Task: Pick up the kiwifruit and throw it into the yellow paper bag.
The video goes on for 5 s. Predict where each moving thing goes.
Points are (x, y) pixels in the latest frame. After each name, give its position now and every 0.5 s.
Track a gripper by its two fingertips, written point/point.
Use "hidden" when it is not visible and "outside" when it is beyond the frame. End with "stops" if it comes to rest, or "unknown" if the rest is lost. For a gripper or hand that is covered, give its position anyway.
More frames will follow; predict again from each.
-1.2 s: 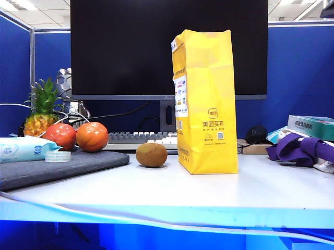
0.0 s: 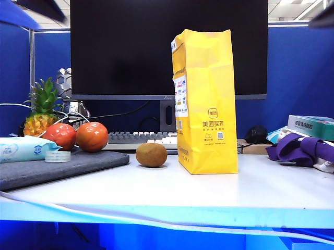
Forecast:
brown kiwifruit: (151, 155) (151, 155) (151, 155) (151, 155) (151, 155) (155, 155) (174, 154) (188, 156) (195, 160) (199, 161) (177, 135)
yellow paper bag: (205, 102) (205, 102) (205, 102) (205, 102) (205, 102) (205, 102) (211, 102) (216, 102) stops
robot's left gripper: (41, 28)/(65, 21) (80, 67)/(99, 66) (117, 89)/(132, 96) (132, 118)/(141, 126) (144, 133)/(142, 143) (153, 147)/(151, 160) (165, 149)/(166, 155) (175, 150)/(178, 166) (201, 145)/(204, 161) (205, 151)/(207, 157) (176, 149)/(178, 154)
robot's right gripper: (312, 27)/outside (294, 1)/(327, 29) (212, 33)/(243, 55) (201, 65)/(234, 62) (202, 81)/(234, 76) (187, 87)/(219, 83) (186, 86)/(218, 82) (189, 92)/(221, 88) (190, 94)/(222, 89) (190, 94)/(222, 89) (189, 91)/(221, 86)

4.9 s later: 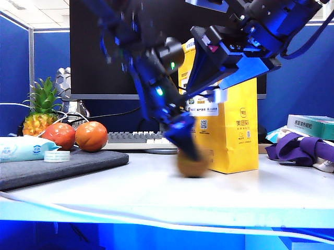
brown kiwifruit: (193, 161) (141, 76) hidden (202, 19) hidden hidden hidden hidden hidden hidden hidden
robot's left gripper: (195, 153)/(198, 158) (144, 60)/(148, 62) outside (198, 15)/(207, 12) (191, 12)/(210, 0) outside outside outside outside outside outside
robot's right gripper: (190, 94)/(222, 89) outside/(227, 1) outside outside outside outside outside (249, 11)/(288, 13) (250, 15)/(289, 16) (265, 35)/(304, 34) outside

